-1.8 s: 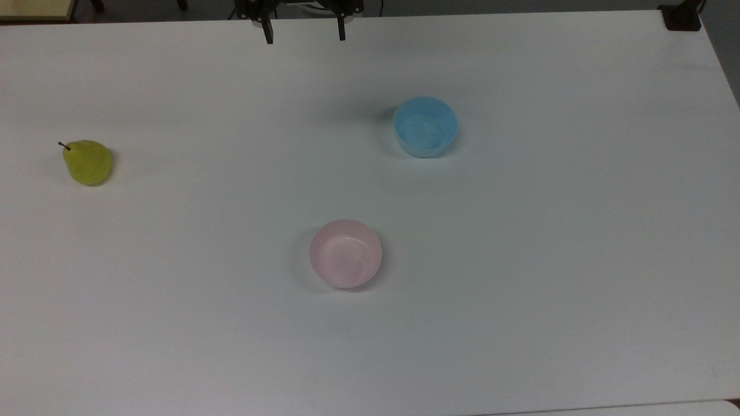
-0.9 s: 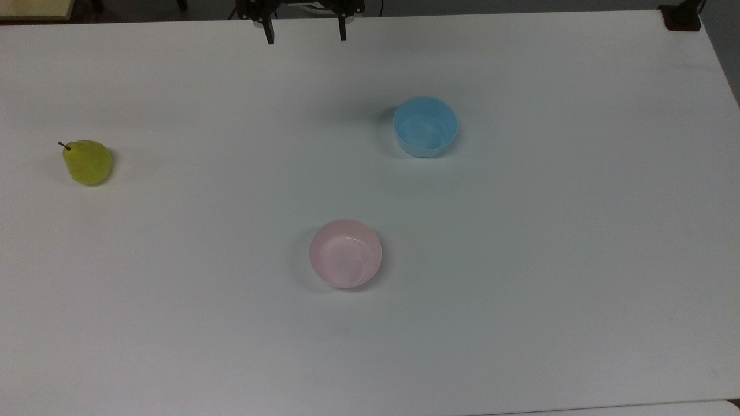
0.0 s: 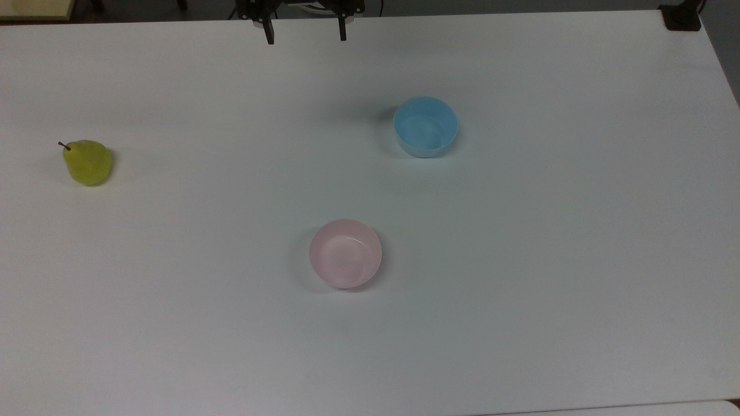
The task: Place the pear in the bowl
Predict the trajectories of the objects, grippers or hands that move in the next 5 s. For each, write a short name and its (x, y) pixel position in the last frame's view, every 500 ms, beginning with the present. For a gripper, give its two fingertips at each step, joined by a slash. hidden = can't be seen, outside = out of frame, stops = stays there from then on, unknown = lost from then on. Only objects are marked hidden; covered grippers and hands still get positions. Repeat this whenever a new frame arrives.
gripper: (274, 39)/(340, 36) (274, 39)/(340, 36) (274, 39)/(340, 36) (274, 39)/(340, 36) (274, 39)/(340, 36) (257, 41)/(322, 34) (181, 37)/(247, 26) (121, 39)/(186, 33) (68, 60)/(130, 55) (42, 114)/(101, 110) (50, 149)/(106, 145)

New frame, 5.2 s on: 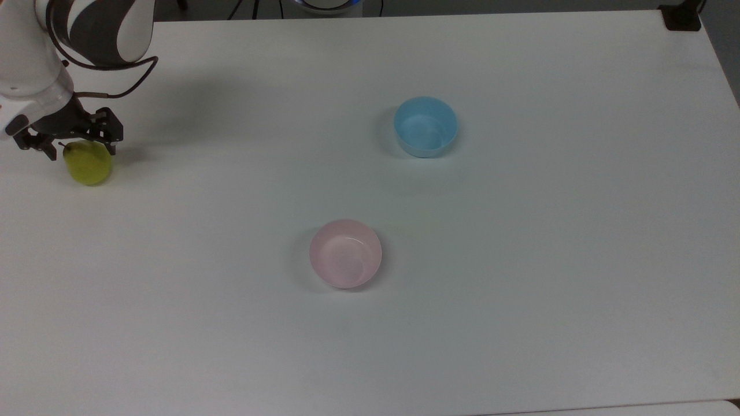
green pear: (88, 163) (91, 162) (90, 158) (120, 126) (164, 112) (220, 107) (263, 115) (293, 163) (319, 209) (341, 237) (351, 253)
gripper: (53, 155)/(108, 151) (68, 159)/(102, 156) (65, 154)/(100, 151) (91, 123)/(129, 121) (135, 101)/(175, 98) (196, 103)/(237, 101) (239, 108)/(280, 105) (271, 159)/(311, 153) (302, 210)/(339, 203) (327, 234)/(362, 228) (332, 250)/(366, 244)

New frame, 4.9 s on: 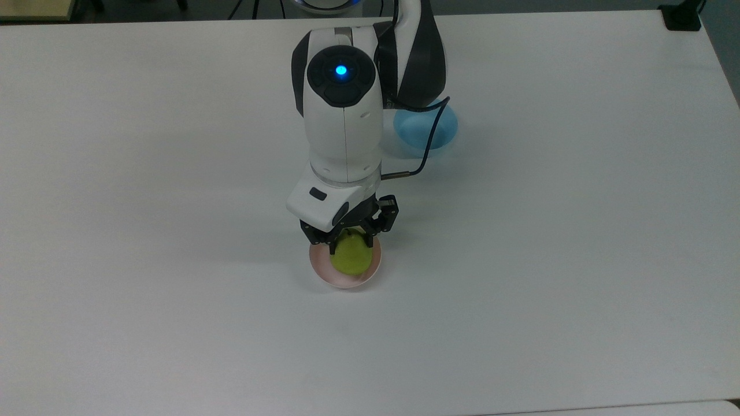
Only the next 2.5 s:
gripper: (333, 250)/(366, 244) (325, 251)/(366, 245) (313, 230)/(370, 222) (278, 104)/(345, 97) (271, 27)/(338, 20) (247, 34)/(313, 28)

